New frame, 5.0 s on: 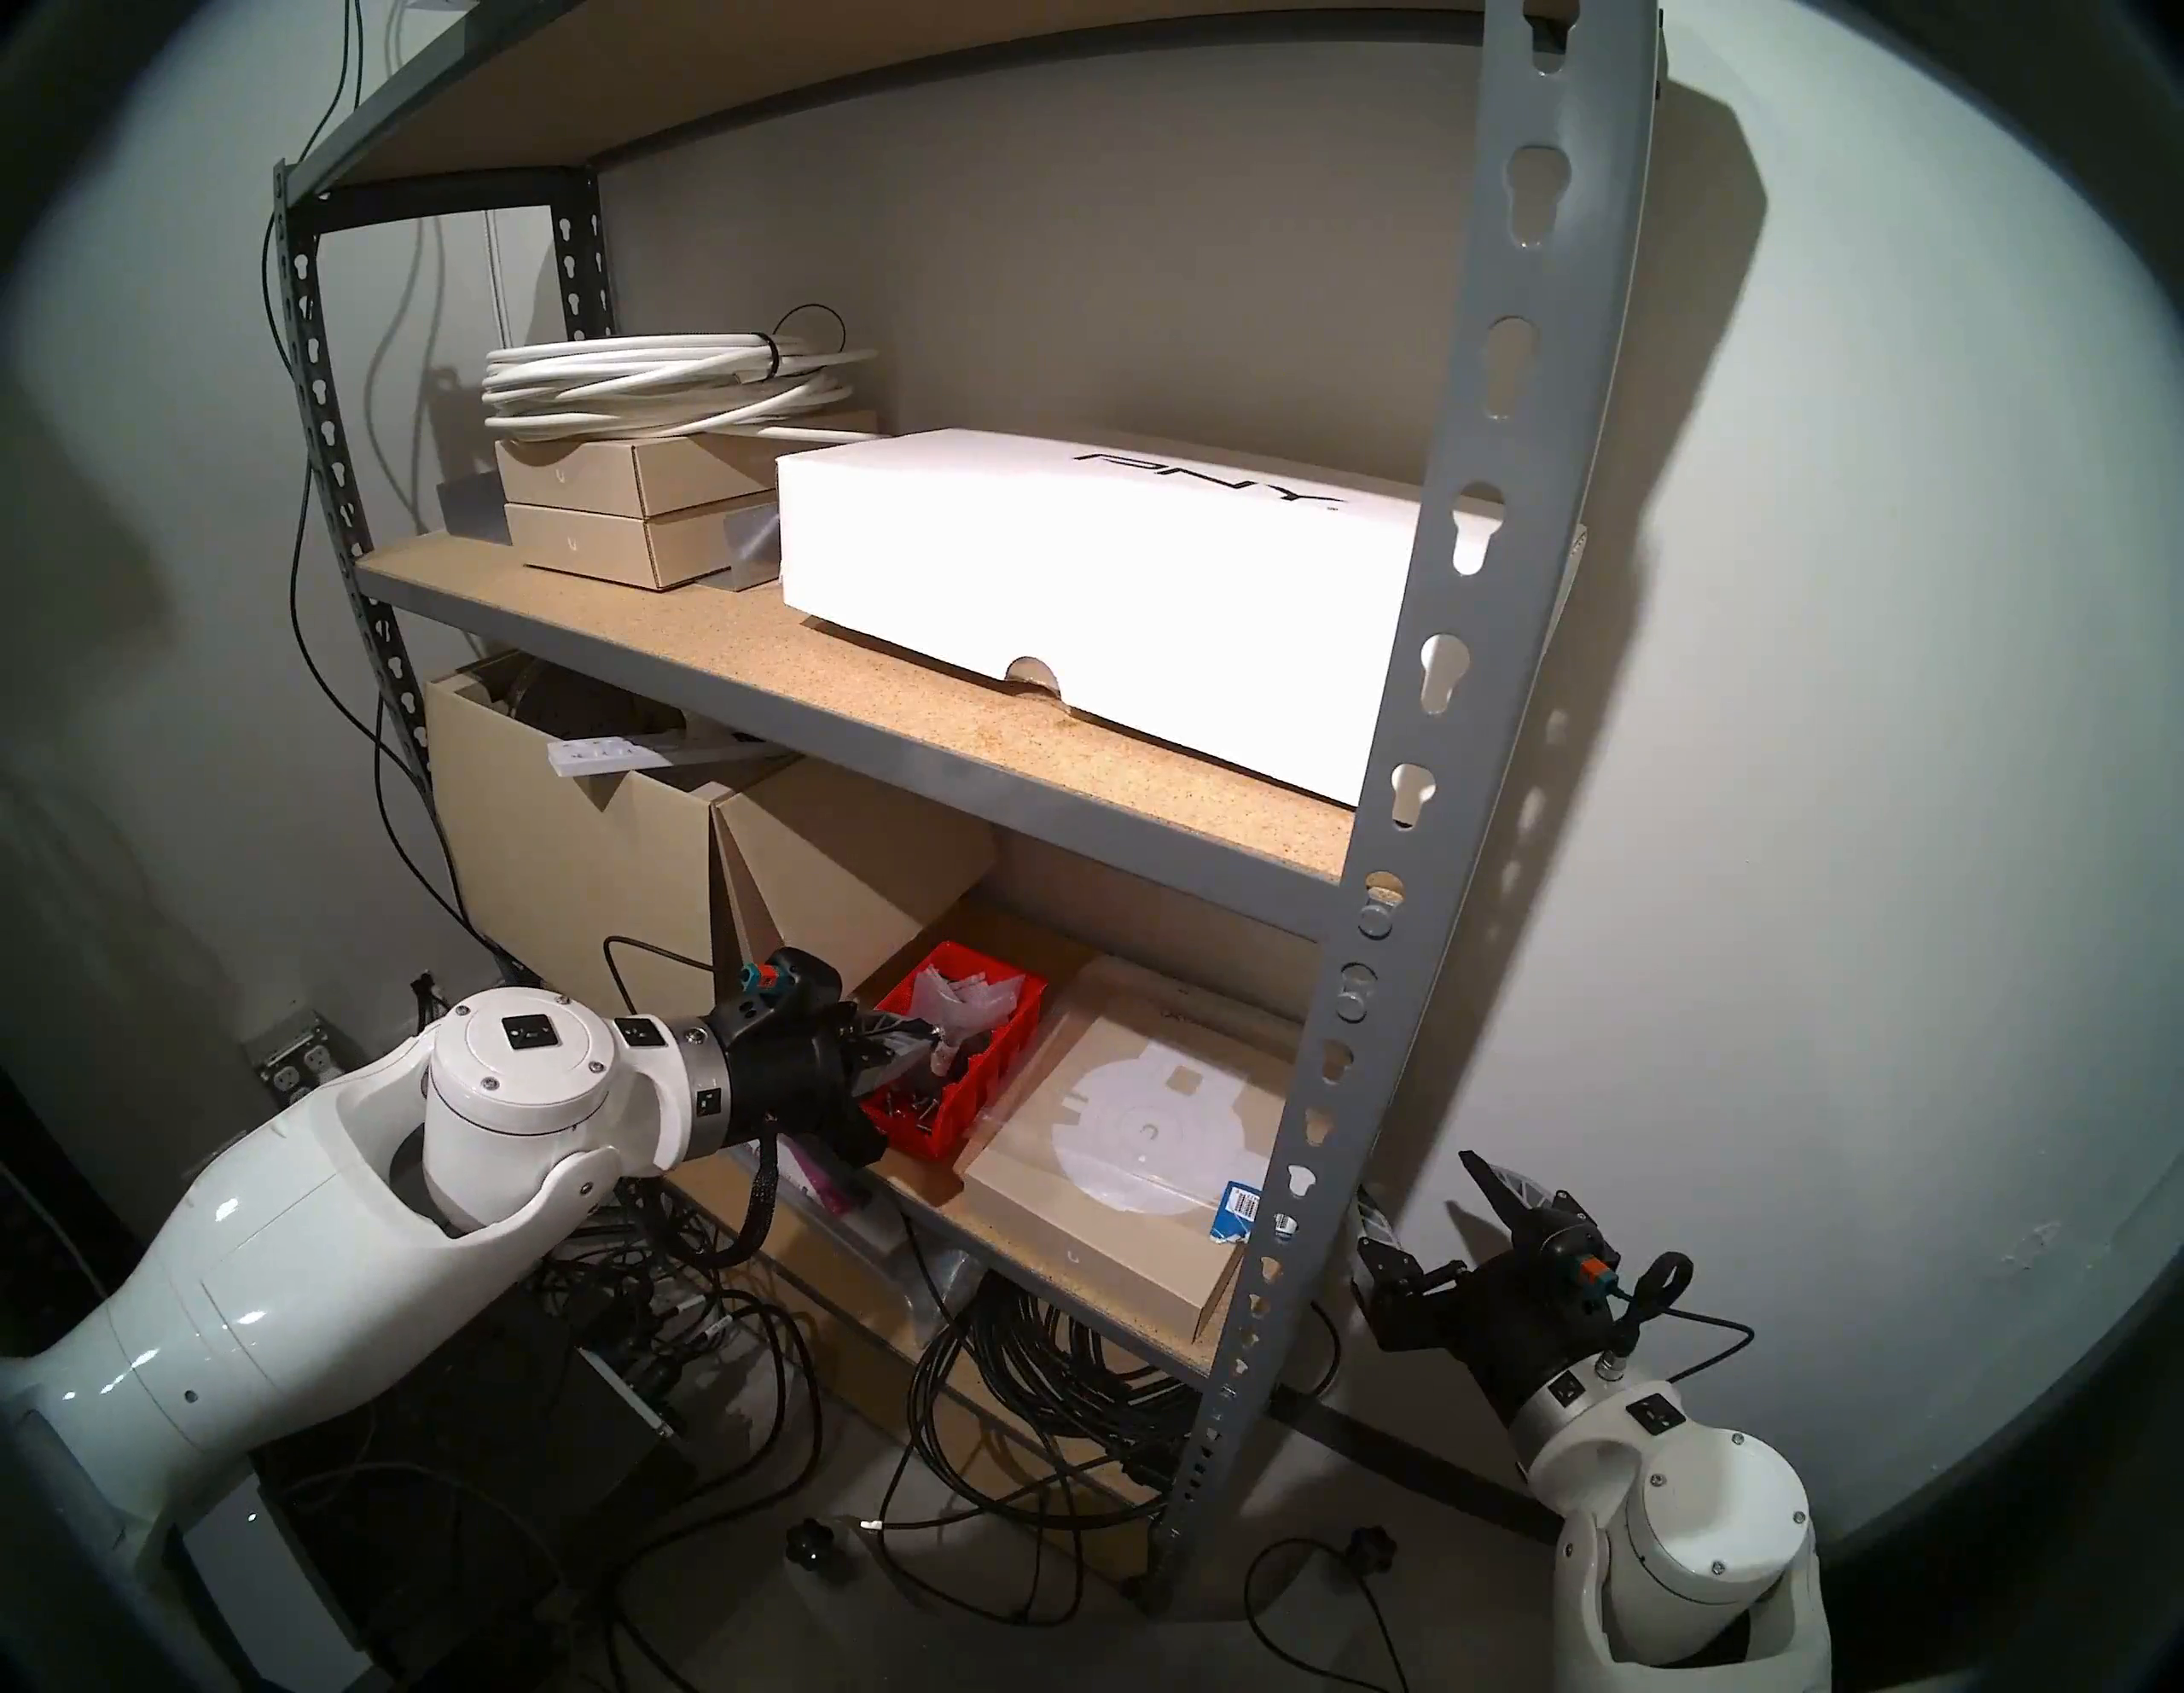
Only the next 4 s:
small dark metal screw: [935, 1038] [928, 1079] [925, 1085] [925, 1092] [925, 1096] hidden hidden hidden hidden
robot's left gripper: [928, 1030]/[932, 1034] [910, 1068]/[914, 1072] [907, 1051]/[920, 1065] [903, 1033]/[922, 1053] [918, 1001]/[930, 1014] [977, 1015]/[989, 1029] [989, 1007]/[1018, 1041] [962, 979]/[1036, 1064] [961, 978]/[1036, 1064]

